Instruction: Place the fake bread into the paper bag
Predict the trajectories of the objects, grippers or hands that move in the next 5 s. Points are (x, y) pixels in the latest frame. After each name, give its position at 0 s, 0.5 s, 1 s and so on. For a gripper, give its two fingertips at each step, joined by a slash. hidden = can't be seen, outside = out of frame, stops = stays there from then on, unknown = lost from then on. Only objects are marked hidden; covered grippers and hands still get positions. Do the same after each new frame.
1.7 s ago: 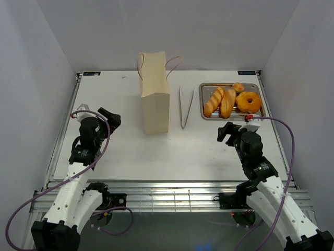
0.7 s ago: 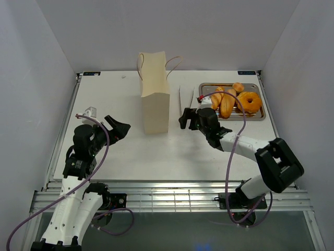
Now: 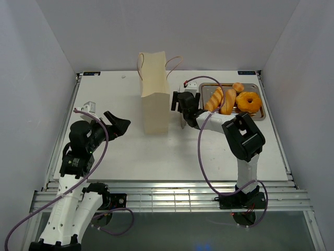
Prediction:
metal tongs: (185, 107) (185, 107) (185, 107) (192, 113) (196, 110) (201, 113) (214, 116) (234, 112) (245, 116) (244, 119) (241, 119)
robot's left gripper: (116, 125)/(129, 121) (116, 123)/(129, 118) (114, 122)/(127, 117) (115, 122)/(128, 117) (114, 111)/(127, 108) (116, 92)/(129, 88) (117, 76)/(132, 72) (132, 71)/(146, 67) (138, 64)/(143, 63) (141, 64)/(141, 64) (141, 64)/(141, 64)
robot's right gripper: (176, 103)/(190, 103) (179, 107)/(193, 108) (180, 110)/(190, 110) (189, 117)/(191, 117) (192, 115)/(193, 116) (200, 120)/(202, 121) (209, 119)/(212, 121) (231, 112)/(234, 115) (243, 115)/(246, 119) (240, 120)/(244, 125) (238, 119)/(243, 125)

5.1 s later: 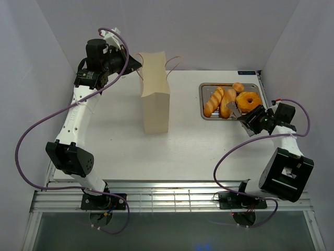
metal tongs: (241, 119) (238, 119) (238, 116) (240, 90) (203, 84) (182, 94) (179, 94) (177, 94) (176, 94) (178, 94) (208, 77)
brown paper bag: (155, 94) (155, 94) (156, 94) (153, 97) (153, 97) (152, 99) (149, 100) stops
smooth oblong bread loaf: (228, 103) (228, 103) (230, 98) (230, 60) (176, 48) (152, 66) (153, 69) (151, 71) (147, 81) hidden hidden
robot's left gripper: (141, 64)/(141, 64) (141, 64)/(141, 64) (141, 66)/(141, 66) (139, 67)/(139, 67) (137, 68)/(137, 68) (137, 68)/(137, 68) (137, 72)/(137, 72) stops
robot's right gripper: (238, 119)/(242, 125) (233, 119)/(237, 125) (236, 120)/(236, 121) (238, 92)/(239, 93) (200, 90)/(201, 90) (182, 96)/(183, 98) (177, 97)/(179, 99) (176, 96)/(179, 99) (175, 95)/(179, 100) (177, 97)/(178, 99) (188, 80)/(190, 82)

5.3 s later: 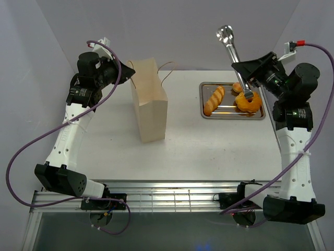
metal tongs: (235, 61) (237, 94) (229, 110) (227, 111) (224, 109) (224, 109) (226, 109) (228, 110) stops
robot's right gripper: (232, 64)/(234, 66) (234, 97)/(236, 101) (228, 109)/(232, 115) (226, 111)/(230, 118) (223, 108)/(226, 115) (223, 110)/(225, 113) (225, 109)/(226, 111) (227, 114)/(227, 115) (226, 113)/(227, 118) (227, 113)/(230, 119) (230, 112)/(232, 118)

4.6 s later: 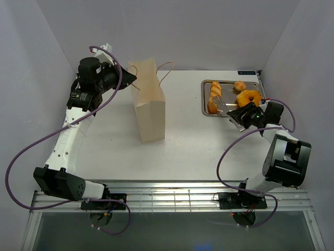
metal tongs: (229, 113) (229, 112) (229, 111) (227, 109) (227, 106) (228, 109) (228, 110) (228, 109) stops
ridged baguette: (214, 97) (214, 97) (214, 97) (214, 97) (213, 96) (213, 96) (213, 96) (213, 96) (213, 94) (211, 91) (210, 91)
robot's right gripper: (228, 113)/(230, 119) (230, 112)/(232, 118) (230, 110)/(232, 116) (228, 108)/(229, 115) (227, 105)/(228, 111) (229, 106)/(230, 111) (229, 110)/(230, 115) (229, 108)/(231, 114) (229, 107)/(230, 112) stops

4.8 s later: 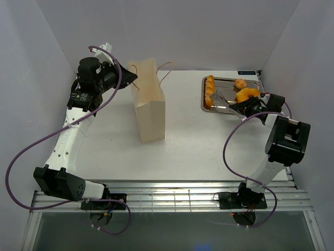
metal tongs: (229, 107) (229, 108) (231, 108) (230, 106) (206, 115) (196, 131) (195, 136) (194, 137) (194, 138) (205, 124) (225, 100)
robot's left gripper: (137, 76)/(137, 76) (137, 76)/(137, 76) (137, 76)/(137, 76) (137, 75)/(137, 75) (137, 76)/(137, 76) (137, 77)/(137, 77) (137, 79)/(137, 79) (137, 80)/(137, 80) (136, 81)/(136, 81) stops
robot's right gripper: (230, 106)/(230, 109) (230, 109)/(230, 111) (231, 108)/(231, 110) (228, 105)/(229, 106) (203, 120)/(204, 121) (194, 134)/(198, 134) (192, 139)/(199, 139) (189, 141)/(199, 141) (191, 141)/(196, 141) (196, 141)/(198, 141) (226, 99)/(227, 100)

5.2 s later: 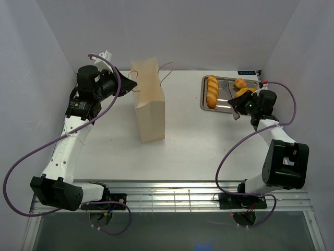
metal tongs: (231, 100) (233, 101) (236, 106) (233, 99) (230, 94) (226, 94) (225, 94) (225, 95) (228, 91) (228, 81) (211, 63)
ridged baguette: (212, 92) (212, 92) (212, 92) (212, 92) (212, 92) (212, 92) (211, 91) (211, 91) (213, 87) (211, 75) (187, 55)
robot's right gripper: (228, 101)/(229, 102) (231, 101)/(232, 104) (236, 105)/(236, 110) (233, 96)/(235, 102) (229, 93)/(232, 98) (224, 95)/(227, 99) (224, 95)/(226, 98) (223, 95)/(225, 97) (226, 95)/(226, 98) (231, 85)/(231, 88) (218, 63)/(218, 65)

